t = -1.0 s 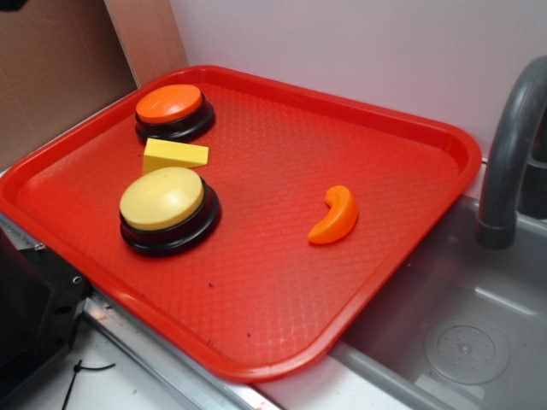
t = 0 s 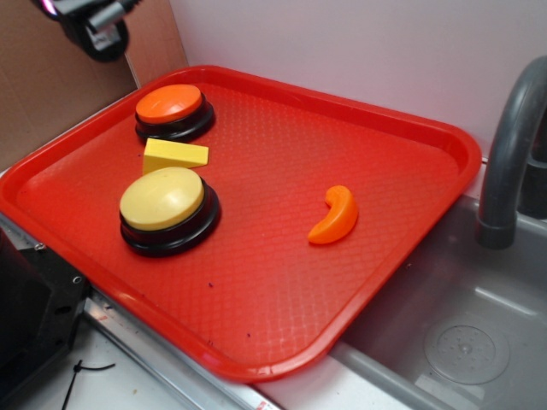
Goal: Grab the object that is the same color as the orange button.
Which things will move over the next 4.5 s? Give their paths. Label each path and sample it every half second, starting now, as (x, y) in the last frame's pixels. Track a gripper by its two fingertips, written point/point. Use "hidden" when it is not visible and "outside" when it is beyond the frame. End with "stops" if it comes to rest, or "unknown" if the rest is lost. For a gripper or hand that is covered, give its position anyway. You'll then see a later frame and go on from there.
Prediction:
orange toy fruit slice: (337, 217) (337, 217) (337, 217) (337, 217) (336, 217) (335, 216) (334, 208) (328, 194) (285, 142) (221, 52)
robot's right gripper: (76, 18)/(114, 45) (184, 87)/(235, 126) (250, 161)/(307, 206) (282, 206)/(340, 251) (293, 207)/(351, 247) (302, 205)/(357, 239) (318, 209)/(348, 226) (322, 201)/(349, 217) (284, 137)/(313, 148) (223, 54)/(255, 60)

